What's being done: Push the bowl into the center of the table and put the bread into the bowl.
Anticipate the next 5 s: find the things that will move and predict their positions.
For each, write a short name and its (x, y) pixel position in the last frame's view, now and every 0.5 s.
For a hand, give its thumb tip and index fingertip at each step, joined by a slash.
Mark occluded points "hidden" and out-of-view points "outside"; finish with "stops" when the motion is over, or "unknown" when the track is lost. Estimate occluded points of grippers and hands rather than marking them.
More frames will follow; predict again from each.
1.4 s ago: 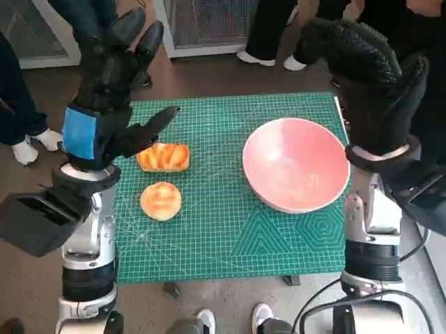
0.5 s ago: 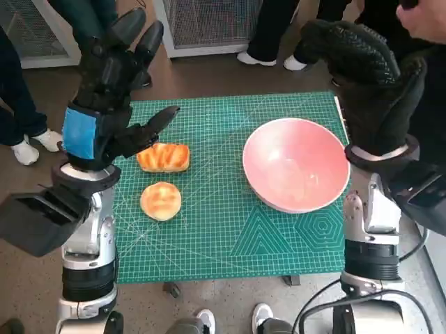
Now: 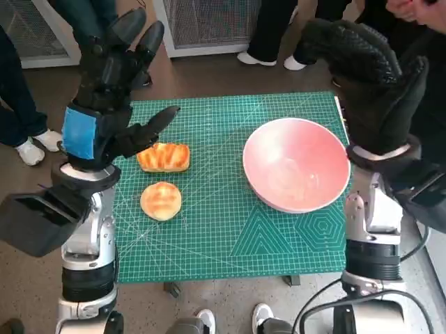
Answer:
pink bowl: (296, 166) (296, 166) (296, 166) (296, 166) (294, 166) (293, 167) (285, 168) (272, 169) (260, 171) (251, 172) (245, 173)
left robot hand: (178, 108)/(160, 23) (179, 110)/(161, 26) (180, 112)/(162, 28) (181, 114)/(162, 31) (178, 116)/(159, 34) (175, 118)/(156, 37) (173, 119)/(154, 39) (172, 119)/(153, 40) (171, 120)/(151, 42) (170, 121)/(150, 43) (168, 122)/(149, 45)
right robot hand: (424, 59)/(307, 26) (425, 67)/(335, 44) (427, 75)/(363, 63) (423, 84)/(382, 81) (401, 98)/(363, 96) (379, 111)/(344, 111) (362, 115)/(329, 115) (349, 112)/(317, 112) (336, 109)/(305, 109) (326, 107)/(295, 107) (320, 105)/(288, 106)

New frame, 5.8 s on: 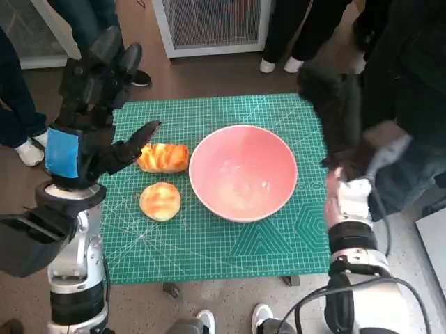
left robot hand: (160, 122)/(137, 44) (157, 120)/(135, 42) (160, 116)/(139, 33) (146, 138)/(143, 49) (136, 156)/(147, 65) (141, 160)/(154, 82) (145, 164)/(160, 99) (149, 168)/(166, 112) (152, 171)/(169, 119) (155, 175)/(172, 125) (158, 176)/(174, 130)
right robot hand: (353, 75)/(305, 70) (395, 52)/(309, 24) (406, 62)/(300, 29) (407, 62)/(302, 29) (408, 61)/(303, 29) (408, 63)/(304, 30) (408, 64)/(305, 31) (410, 65)/(306, 31) (414, 64)/(308, 30) (418, 64)/(310, 29) (422, 65)/(312, 28)

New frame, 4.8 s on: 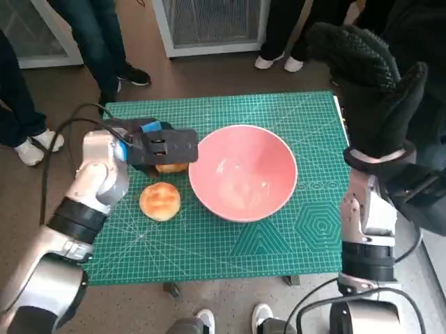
oblong ridged bread: (163, 157) (163, 157) hidden hidden hidden hidden hidden (154, 117) (169, 105) (204, 125) (239, 145)
left robot hand: (157, 176)/(174, 129) (159, 176)/(175, 131) (162, 177)/(176, 137) (161, 175)/(175, 141) (160, 174)/(173, 143) (159, 172)/(171, 142) (151, 160)/(164, 129) (144, 134)/(162, 100) (151, 123)/(175, 83) (187, 141)/(214, 105) (223, 158)/(252, 127)
right robot hand: (422, 64)/(311, 27) (422, 68)/(312, 30) (421, 70)/(313, 32) (427, 71)/(314, 30) (431, 71)/(315, 30) (431, 73)/(315, 31) (428, 73)/(312, 33) (426, 73)/(310, 33) stops

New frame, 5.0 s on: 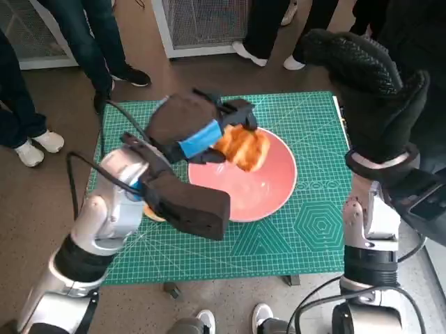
oblong ridged bread: (239, 145) (236, 156) (246, 165) (252, 175) (245, 184) (244, 186) (242, 188) stops
left robot hand: (223, 158)/(252, 127) (222, 169)/(250, 141) (221, 175)/(258, 136) (211, 178)/(253, 115) (191, 188)/(228, 106) (171, 205)/(203, 116) (151, 222)/(178, 125) (145, 231)/(171, 136) (148, 229)/(172, 147) (153, 225)/(172, 156) (158, 223)/(174, 164)
right robot hand: (424, 72)/(307, 33) (426, 72)/(308, 32) (426, 72)/(308, 32) (425, 72)/(308, 32) (425, 72)/(308, 32) (425, 72)/(308, 32) (425, 72)/(309, 31) (427, 71)/(309, 31) (430, 70)/(310, 30) (433, 69)/(311, 29) (434, 69)/(311, 28)

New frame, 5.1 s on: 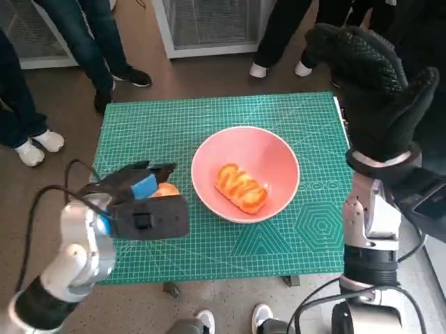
round bread bun: (161, 201) (161, 201) (161, 201) (157, 199) (148, 186) (157, 156) (183, 139) (230, 144) (251, 152) (249, 162) (253, 165)
left robot hand: (159, 222)/(175, 166) (162, 221)/(180, 175) (162, 220)/(180, 181) (158, 217)/(174, 188) (150, 205)/(166, 175) (151, 175)/(176, 140) (172, 157)/(204, 120) (216, 159)/(252, 129) (238, 167)/(275, 142) (236, 177)/(272, 152) (236, 167)/(264, 117)

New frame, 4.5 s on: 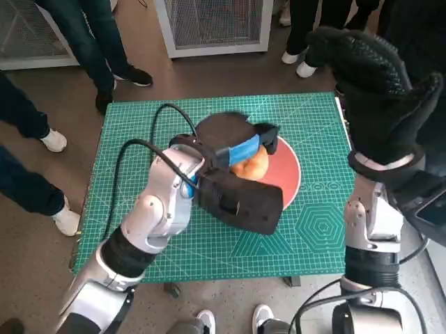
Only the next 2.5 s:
round bread bun: (249, 162) (253, 165) (256, 168) stops
left robot hand: (236, 177)/(272, 152) (236, 167)/(264, 117) (237, 157)/(256, 83) (232, 148)/(240, 53) (207, 137)/(195, 40) (181, 127)/(150, 27)
right robot hand: (438, 74)/(312, 31) (439, 72)/(313, 30) (440, 69)/(315, 28) (440, 66)/(315, 25) (437, 59)/(312, 20) (433, 52)/(308, 14)

